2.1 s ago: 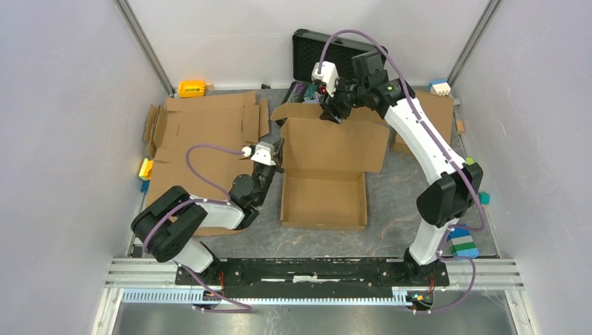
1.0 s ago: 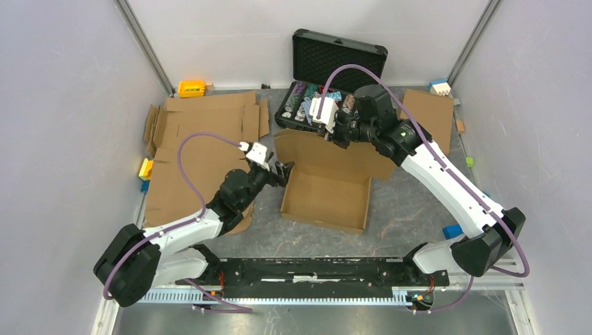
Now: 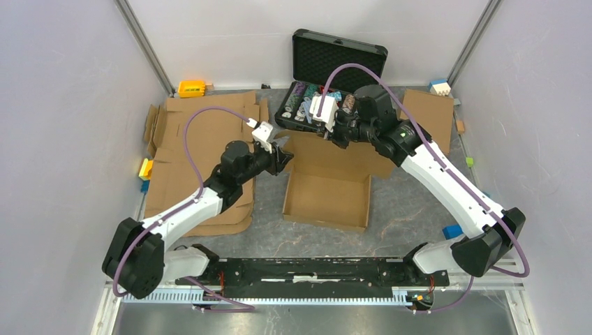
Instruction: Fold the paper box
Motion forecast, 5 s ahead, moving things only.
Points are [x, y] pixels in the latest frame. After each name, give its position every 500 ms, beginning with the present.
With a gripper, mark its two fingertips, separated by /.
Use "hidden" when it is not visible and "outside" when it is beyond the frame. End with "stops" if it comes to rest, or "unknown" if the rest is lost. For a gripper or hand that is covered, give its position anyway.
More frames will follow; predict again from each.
brown cardboard box with lid flaps: [330, 180] [329, 183] [332, 189] [335, 195] [336, 196] [335, 193] [333, 193] [329, 191] [323, 186] [318, 182] [318, 186]
robot's left gripper: [289, 151]/[293, 154] [291, 155]/[293, 155] [294, 160]/[294, 160] [297, 163]/[297, 163] [296, 164]/[296, 164] [294, 163]/[294, 163] [292, 162]/[292, 162] [290, 161]/[290, 161] [277, 149]/[277, 149] [275, 155]/[275, 155] [276, 166]/[276, 166]
robot's right gripper: [318, 133]/[318, 133] [315, 144]/[315, 144] [321, 155]/[327, 141] [334, 158]/[350, 136] [365, 166]/[392, 150] [374, 175]/[397, 164] [379, 172]/[386, 170] [378, 170]/[378, 170] [360, 152]/[360, 152] [359, 149]/[359, 149] [361, 160]/[361, 160]

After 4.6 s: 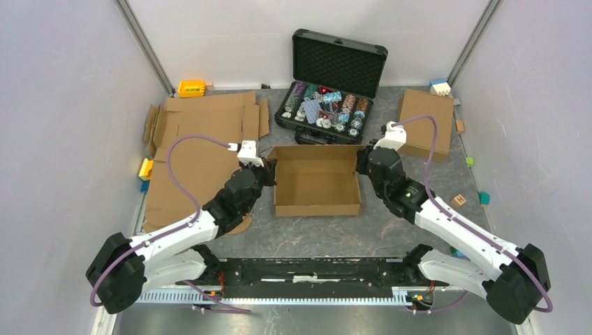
brown cardboard box with lid flaps: [316, 180] [318, 188] [322, 194] [324, 196] [324, 196] [324, 195] [323, 193] [323, 192] [319, 197] stops
robot's left gripper: [275, 159]/[275, 159] [276, 170]/[276, 170] [257, 185]/[279, 191] [259, 184]/[277, 198] [296, 173]/[310, 191] [312, 184]/[316, 192] [316, 203]/[319, 208] [318, 210]/[325, 222] [315, 215]/[326, 230] [293, 205]/[304, 212] [273, 213]/[287, 217]
robot's right gripper: [359, 151]/[359, 151] [360, 163]/[360, 163] [362, 170]/[362, 170] [363, 171]/[363, 171] [361, 171]/[361, 171] [357, 172]/[362, 171] [356, 189]/[376, 182] [363, 190]/[385, 181] [357, 193]/[378, 183] [351, 192]/[365, 184] [358, 193]/[371, 188]

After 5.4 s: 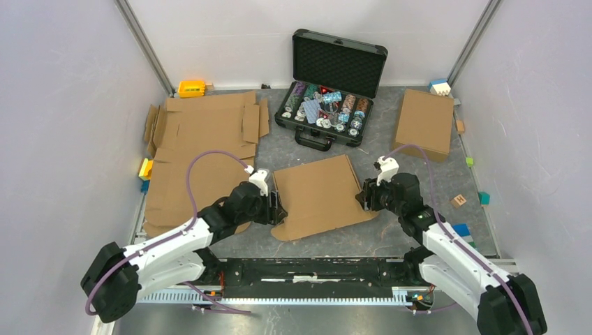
robot's left gripper: [274, 210]/[286, 213] [272, 208]/[285, 212] [271, 212]/[283, 214] [276, 216]/[288, 216] [275, 209]/[284, 208] [269, 210]/[282, 208] [260, 194]/[275, 187] [270, 170]/[280, 167] [279, 159]/[289, 162] [288, 168]/[294, 170] [293, 164]/[294, 164]
robot's right gripper: [356, 196]/[368, 191] [359, 198]/[378, 193] [362, 200]/[382, 196] [361, 194]/[373, 191] [362, 191]/[362, 191] [357, 186]/[366, 184] [345, 190]/[362, 186] [347, 185]/[363, 181] [347, 182]/[362, 178] [348, 181]/[364, 176] [350, 186]/[367, 181]

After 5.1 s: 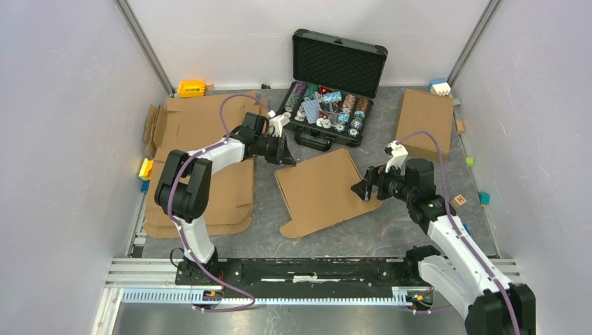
brown cardboard box with lid flaps: [325, 192] [325, 192] [324, 191] [324, 190] [323, 190] [315, 193] [313, 189] [311, 183] [312, 183] [312, 185] [314, 189]
robot's left gripper: [293, 164]/[294, 164] [293, 164]/[294, 164] [293, 164]/[294, 164] [280, 156]/[290, 158] [262, 187]/[262, 187] [269, 190]/[269, 190] [292, 153]/[292, 153] [274, 157]/[274, 157] [262, 183]/[263, 183] [264, 197]/[268, 197] [268, 204]/[271, 204]
robot's right gripper: [352, 187]/[370, 181] [355, 192]/[374, 190] [360, 194]/[381, 195] [356, 173]/[376, 171] [372, 163]/[372, 163] [354, 192]/[354, 192] [354, 208]/[358, 206] [348, 179]/[351, 177] [341, 153]/[350, 151] [337, 158]/[343, 156] [344, 177]/[346, 176]

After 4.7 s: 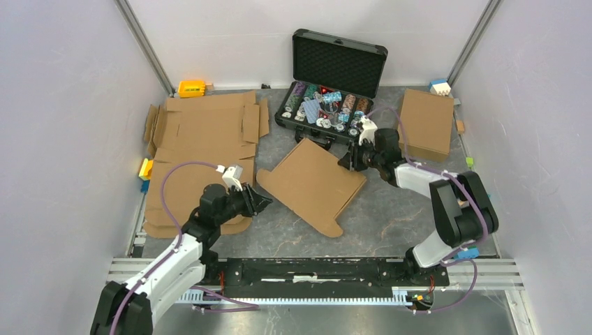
brown cardboard box with lid flaps: [312, 186] [315, 188] [317, 188] [330, 177] [337, 167] [330, 171] [328, 174] [325, 177] stops
robot's left gripper: [267, 199]/[271, 200] [268, 207]/[271, 207] [267, 213]/[269, 212] [280, 211]/[282, 211] [312, 186]/[314, 186] [325, 177]/[327, 177] [322, 203]/[324, 204] [316, 212]/[318, 213] [287, 177]/[295, 178] [280, 134]/[296, 134] [290, 135]/[302, 135]
robot's right gripper: [340, 162]/[344, 161] [347, 176]/[347, 176] [348, 175]/[348, 175] [355, 181]/[355, 181] [352, 190]/[353, 189] [342, 179]/[344, 179] [337, 192]/[338, 191] [344, 195]/[349, 192] [358, 165]/[381, 158] [334, 155]/[356, 142] [310, 171]/[332, 156]

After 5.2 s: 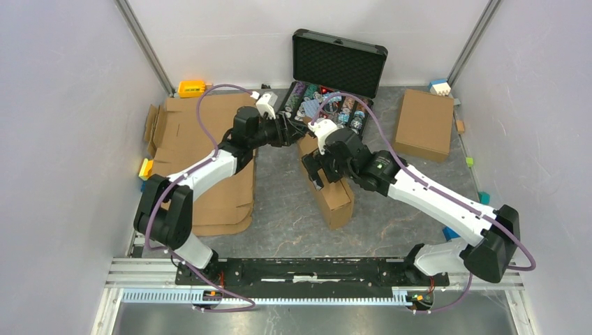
brown cardboard box with lid flaps: [326, 179] [328, 181] [336, 189] [342, 195] [344, 195] stops
robot's left gripper: [295, 134]/[304, 134] [293, 136]/[303, 136] [288, 135]/[300, 137] [297, 138]/[306, 147] [304, 146]/[306, 149] [311, 154]/[312, 156] [312, 152]/[313, 152] [315, 156]/[315, 156] stops
robot's right gripper: [311, 176]/[333, 160] [318, 176]/[335, 163] [327, 184]/[340, 171] [335, 196]/[351, 175] [336, 197]/[352, 176] [334, 201]/[350, 178] [333, 204]/[349, 182] [333, 204]/[348, 182] [333, 204]/[348, 182] [334, 204]/[350, 181] [340, 204]/[358, 181]

